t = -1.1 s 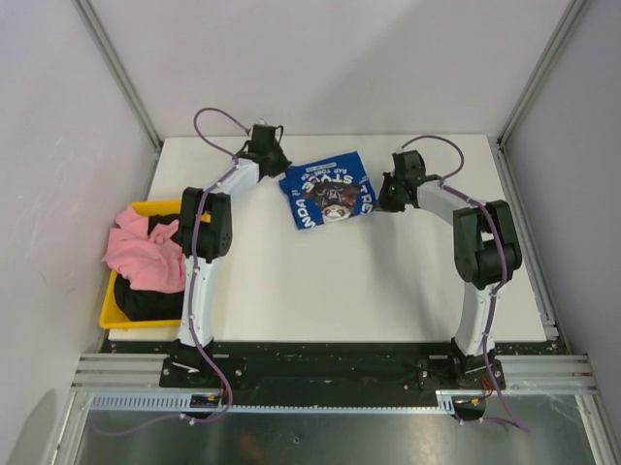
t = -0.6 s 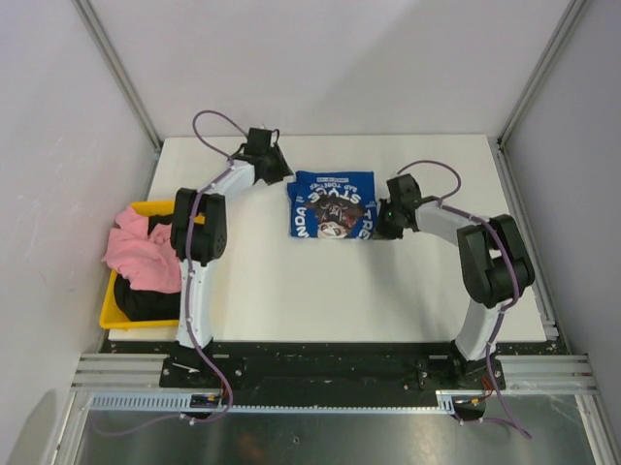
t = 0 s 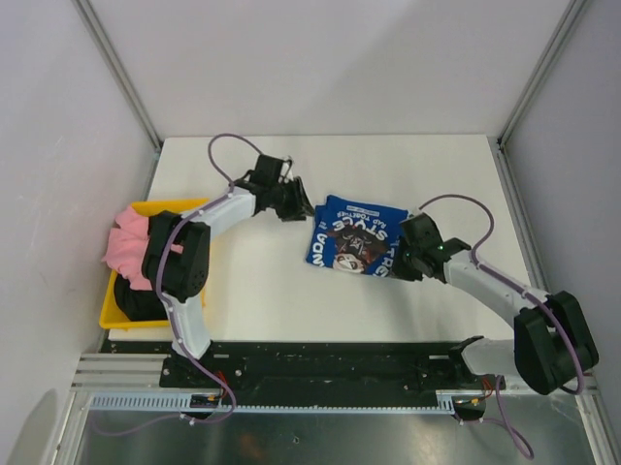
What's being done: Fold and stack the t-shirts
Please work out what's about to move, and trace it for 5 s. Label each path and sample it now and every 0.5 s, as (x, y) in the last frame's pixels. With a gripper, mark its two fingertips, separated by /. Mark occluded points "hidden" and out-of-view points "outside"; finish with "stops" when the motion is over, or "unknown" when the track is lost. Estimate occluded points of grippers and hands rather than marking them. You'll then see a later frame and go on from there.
robot's left gripper: (307, 218)/(316, 214) (319, 233)/(327, 231) (324, 234)/(324, 234) (323, 235)/(323, 235) (322, 236)/(322, 236) (327, 198)/(337, 196) (329, 203)/(339, 201) (332, 204)/(338, 203) (333, 206)/(333, 206) (324, 198)/(324, 198) (306, 202)/(306, 202)
robot's right gripper: (390, 275)/(390, 275) (397, 284)/(397, 284) (401, 284)/(401, 284) (407, 252)/(424, 263) (403, 231)/(418, 240) (404, 216)/(414, 223) (406, 216)/(415, 222) (410, 218)/(410, 219) (409, 218)/(409, 218) (409, 206)/(409, 206) (390, 201)/(390, 201)

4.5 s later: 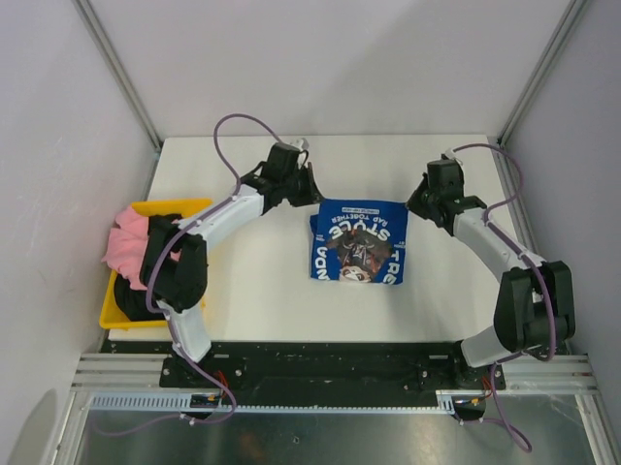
blue printed t-shirt: (359, 241) (348, 238) (336, 234) (334, 233) (334, 234) (339, 231) (370, 208) (407, 188) (434, 173) stops
robot's left gripper: (322, 199)/(322, 199) (305, 203)/(305, 203) (287, 199)/(296, 197) (280, 203)/(289, 201) (297, 251)/(297, 251) (297, 259)/(298, 259) (300, 235)/(309, 232) (299, 237)/(308, 236) (301, 238)/(309, 236) (300, 236)/(309, 235) (290, 225)/(306, 223)
robot's right gripper: (409, 205)/(409, 205) (388, 205)/(388, 205) (383, 191)/(399, 198) (365, 203)/(382, 207) (360, 207)/(373, 209) (368, 209)/(368, 209) (405, 180)/(405, 180) (457, 161)/(457, 161) (469, 152)/(470, 152) (453, 144)/(475, 143) (405, 149)/(433, 154)

